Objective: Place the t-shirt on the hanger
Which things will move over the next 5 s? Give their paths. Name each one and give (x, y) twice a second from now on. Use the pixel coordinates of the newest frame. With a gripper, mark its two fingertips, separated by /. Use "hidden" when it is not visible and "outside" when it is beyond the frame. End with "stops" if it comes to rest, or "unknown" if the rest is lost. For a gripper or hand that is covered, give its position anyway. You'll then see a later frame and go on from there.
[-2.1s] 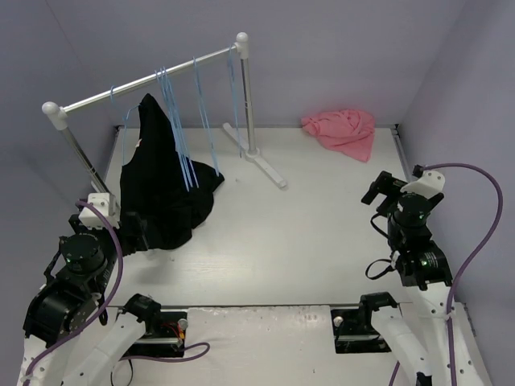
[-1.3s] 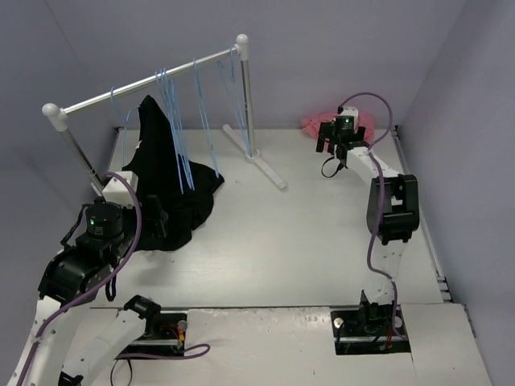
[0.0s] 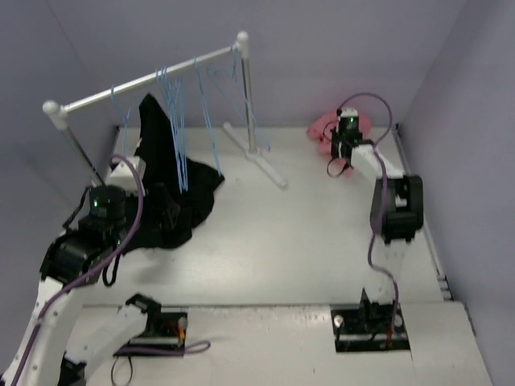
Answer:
pink t-shirt: (339, 138) (302, 192) (304, 204) (305, 205) (305, 205) (306, 206) (303, 204) (278, 190) (248, 173) (245, 200) (243, 226)
robot's left gripper: (152, 206)/(178, 206) (171, 203)/(194, 206) (217, 205)/(238, 213) (251, 199)/(267, 206) (263, 193)/(277, 198) (268, 197)/(270, 198) (259, 202)/(259, 202) (247, 207)/(247, 207) (213, 117)/(213, 117) (209, 162)/(209, 162) (214, 229)/(214, 229)
robot's right gripper: (336, 152)/(336, 152) (314, 212)/(315, 212) (313, 217)/(331, 221) (310, 215)/(326, 216) (303, 217)/(319, 217) (292, 226)/(309, 224) (283, 244)/(299, 241) (289, 242)/(289, 242) (293, 156)/(293, 156) (276, 185)/(276, 185) (284, 235)/(284, 235)

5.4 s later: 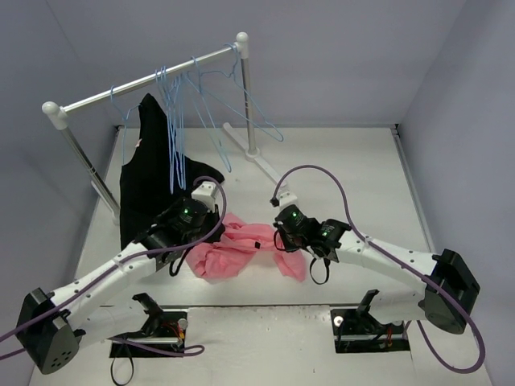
light blue wire hanger: (240, 97) (240, 98) (240, 99) (239, 99) (238, 100) (238, 100) (238, 100) (252, 100) (277, 168) (302, 182) (307, 183)
robot's left gripper: (222, 227)/(222, 227) (214, 217)/(227, 219) (199, 219)/(215, 223) (191, 226)/(212, 231) (187, 228)/(208, 233) (187, 229)/(208, 234) (189, 230)/(209, 235) (192, 231)/(213, 236) (210, 234)/(230, 237) (234, 238)/(234, 238) (244, 198)/(251, 201)
robot's right gripper: (286, 239)/(286, 239) (281, 239)/(290, 234) (268, 172)/(288, 163) (251, 128)/(270, 117) (244, 126)/(251, 122) (247, 124)/(248, 124) (252, 120)/(252, 120) (265, 118)/(265, 118) (291, 182)/(291, 182) (315, 202)/(315, 202) (319, 206)/(319, 206)

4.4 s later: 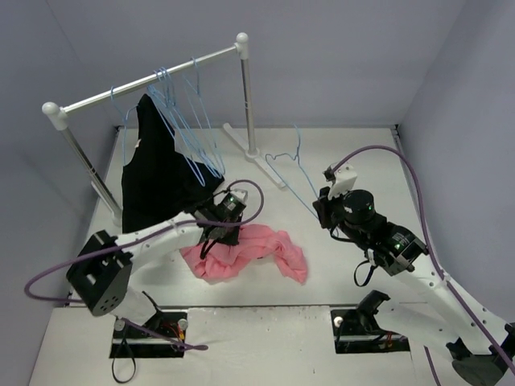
light blue wire hanger: (302, 182) (306, 183) (308, 184) (308, 184) (308, 185) (308, 186) (307, 189) (306, 190) (305, 190) (299, 195) (286, 207)
robot's left gripper: (233, 240)/(233, 240) (245, 198)/(250, 201) (228, 208)/(243, 213) (226, 231)/(240, 233) (225, 235)/(239, 236) (225, 237)/(237, 238) (223, 241)/(235, 243) (227, 241)/(236, 242) (232, 237)/(232, 237) (233, 231)/(233, 231) (223, 207)/(223, 207)
robot's right gripper: (314, 202)/(314, 202) (319, 206)/(319, 206) (320, 207)/(320, 207) (320, 207)/(320, 207) (320, 209)/(320, 209) (320, 210)/(320, 210) (319, 211)/(319, 211) (319, 212)/(319, 212) (318, 212)/(318, 212) (313, 216)/(313, 216) (307, 227)/(307, 227)

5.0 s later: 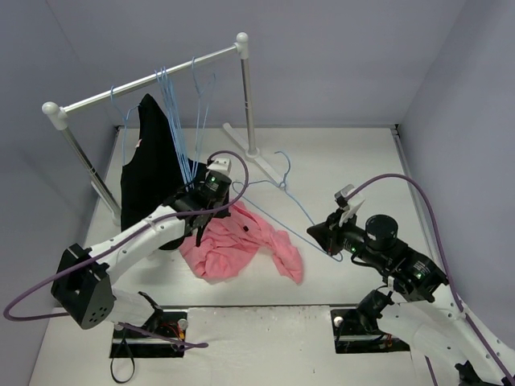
pink t-shirt: (238, 244) (235, 240) (235, 240) (235, 238) (230, 230) (223, 220) (225, 218) (228, 216) (236, 212) (241, 213) (239, 215)
light blue wire hanger: (286, 207) (283, 211) (280, 212) (275, 210) (267, 191) (262, 175) (259, 177) (262, 175) (262, 174) (260, 175) (256, 178)
robot's left gripper: (223, 206)/(223, 206) (218, 199)/(218, 199) (218, 196)/(218, 196) (223, 195)/(223, 195) (224, 171)/(224, 171) (231, 158)/(231, 158) (236, 156)/(236, 156) (251, 154)/(251, 154) (266, 155)/(266, 155) (264, 154)/(272, 165) (222, 140)/(233, 154)
robot's right gripper: (307, 228)/(307, 228) (306, 233)/(306, 233) (304, 235)/(304, 235) (301, 234)/(301, 234) (297, 213)/(297, 213) (293, 199)/(293, 199) (289, 203)/(289, 203) (292, 201)/(292, 201) (292, 197)/(292, 197) (293, 198)/(293, 198) (291, 202)/(291, 202)

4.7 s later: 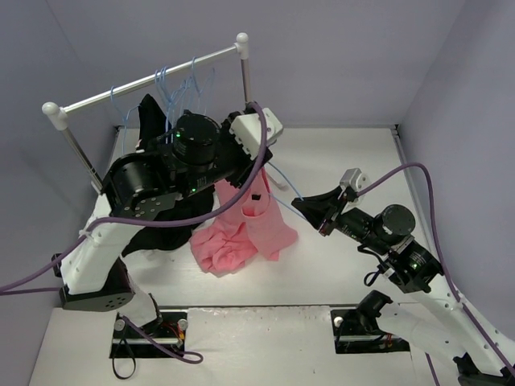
pink t-shirt: (241, 216) (238, 215) (236, 215) (230, 215) (224, 219) (227, 221) (232, 221) stops
light blue wire hanger: (258, 176) (254, 179) (251, 181) (246, 183) (241, 181) (247, 171) (251, 163) (250, 160) (249, 158) (245, 163) (240, 172)
robot's left gripper: (253, 145)/(262, 158) (207, 133)/(219, 147) (226, 143)/(234, 159) (236, 161)/(237, 164) (227, 172)/(227, 172) (235, 170)/(235, 170) (245, 160)/(245, 160) (245, 156)/(245, 156) (245, 156)/(245, 156) (237, 159)/(237, 159) (224, 169)/(224, 169)
robot's right gripper: (292, 200)/(292, 200) (289, 204)/(289, 204) (286, 207)/(286, 207) (283, 207)/(283, 207) (279, 202)/(284, 196) (295, 181)/(321, 173) (272, 195)/(290, 199) (255, 196)/(272, 204) (248, 198)/(265, 207) (262, 213)/(271, 217) (288, 199)/(288, 199)

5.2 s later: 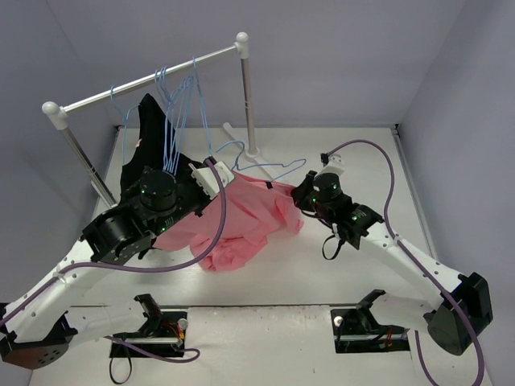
pink t-shirt: (232, 218) (227, 222) (232, 222) (244, 218) (249, 217) stops
light blue wire hanger: (238, 177) (232, 187) (238, 190) (249, 188) (258, 186) (258, 182) stops
robot's left gripper: (217, 179)/(217, 179) (213, 189)/(213, 189) (217, 194)/(217, 194) (230, 187)/(230, 187) (245, 182)/(245, 182) (245, 180)/(245, 180) (248, 180)/(248, 180) stops
robot's right gripper: (294, 192)/(294, 192) (297, 190)/(297, 190) (302, 183)/(302, 183) (303, 166)/(304, 166) (306, 165)/(308, 165) (322, 177)/(333, 179) (311, 175)/(322, 180) (302, 169)/(313, 176) (298, 180)/(305, 184) (297, 176)/(305, 181) (297, 177)/(301, 180)

